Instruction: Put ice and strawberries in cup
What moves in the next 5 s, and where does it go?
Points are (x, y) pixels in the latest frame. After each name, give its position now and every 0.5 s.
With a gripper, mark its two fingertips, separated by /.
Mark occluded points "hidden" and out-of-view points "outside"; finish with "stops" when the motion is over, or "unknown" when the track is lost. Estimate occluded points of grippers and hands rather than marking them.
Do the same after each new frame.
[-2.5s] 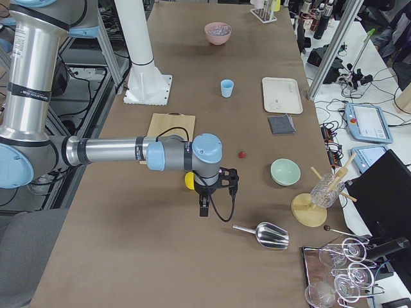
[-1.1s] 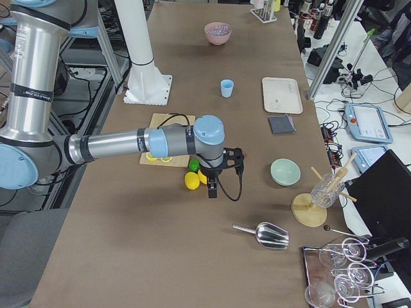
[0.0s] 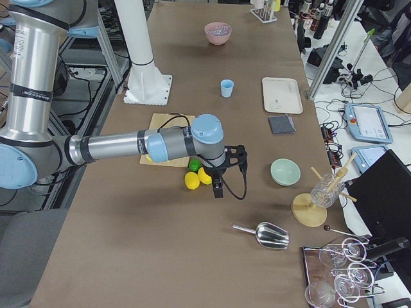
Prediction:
robot's left gripper: outside outside (231, 4)/(228, 8) (230, 15)/(226, 20) (224, 25)/(219, 30) (220, 27)/(216, 33) (220, 27)/(216, 34) (219, 29)/(215, 35) stops

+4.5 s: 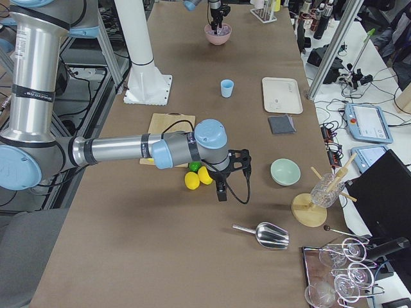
clear ice cube: hidden (217, 33) (217, 33) (218, 32) (218, 30) (221, 28) (227, 25) (229, 35) (229, 50) (230, 65) (228, 74)
robot's left gripper: (220, 29)/(215, 35) (219, 31)/(216, 36) (219, 33)/(217, 35) (218, 33)/(217, 34) (218, 31)/(216, 33) (220, 27)/(219, 29) (226, 25)/(224, 26) (233, 32)/(233, 33) (234, 51)/(234, 52) (228, 66)/(229, 68) (226, 78)/(226, 80)

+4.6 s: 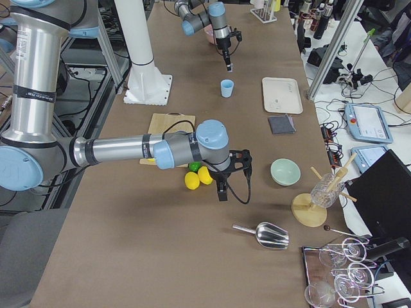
clear ice cube: (230, 69) (227, 76) (225, 81) hidden hidden hidden hidden hidden hidden hidden hidden
robot's left gripper: (228, 70)/(229, 72) (225, 79)/(225, 81) (224, 80)/(224, 82) (223, 78)/(224, 82) (222, 71)/(222, 78) (224, 55)/(223, 62) (231, 30)/(227, 36) (232, 16)/(227, 23) (227, 20)/(222, 27) (222, 27)/(217, 33) (218, 33)/(214, 39)

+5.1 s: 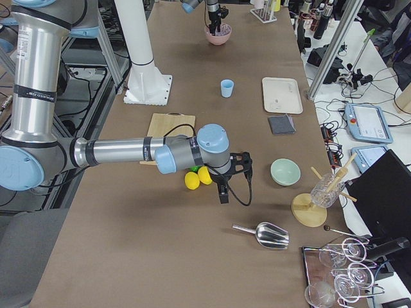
clear ice cube: hidden hidden hidden (215, 33) (217, 32) (223, 38) (229, 44) (233, 57) (235, 73) (233, 79) (231, 81)
robot's left gripper: (218, 33)/(214, 39) (217, 33)/(212, 38) (216, 34)/(213, 38) (215, 34)/(214, 35) (217, 30)/(216, 32) (228, 26)/(227, 27) (230, 39)/(230, 39) (228, 63)/(228, 63) (232, 76)/(233, 77) (232, 79)/(233, 80) (230, 80)/(230, 81)

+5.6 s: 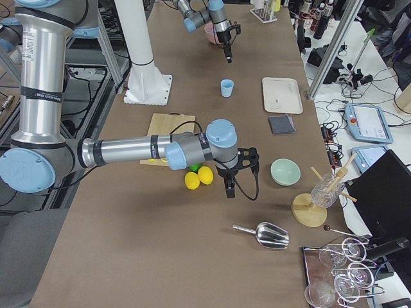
red strawberry: hidden hidden (242, 155) (242, 155) (242, 155) (243, 155) (243, 152) (243, 146) (243, 132) (243, 101) (231, 87)
robot's left gripper: (230, 59)/(230, 64) (240, 25)/(236, 30) outside/(235, 4) outside outside outside stops
robot's right gripper: (230, 173)/(232, 194) (244, 153)/(245, 172) (251, 140)/(251, 156) (256, 139)/(257, 154) (251, 145)/(251, 159) (246, 149)/(246, 162) (244, 150)/(244, 161) (244, 148)/(244, 154) (246, 132)/(246, 137) (244, 99)/(244, 104) (232, 81)/(232, 86)

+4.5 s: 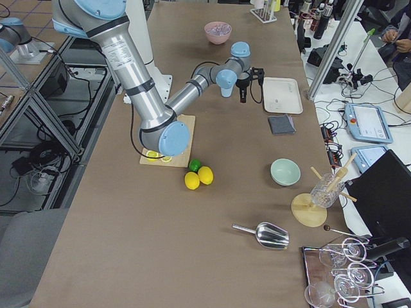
red strawberry: (243, 100) (231, 87) (226, 83) (227, 85) (227, 85) hidden hidden hidden hidden hidden hidden
robot's right gripper: (244, 99)/(244, 103) (231, 81)/(231, 86) (225, 79)/(225, 83) (227, 76)/(226, 83) (229, 73)/(227, 84) (233, 79)/(232, 91) (245, 106)/(245, 119) (240, 153)/(246, 170) (220, 190)/(225, 211) (216, 197)/(214, 221) (213, 197)/(209, 221)

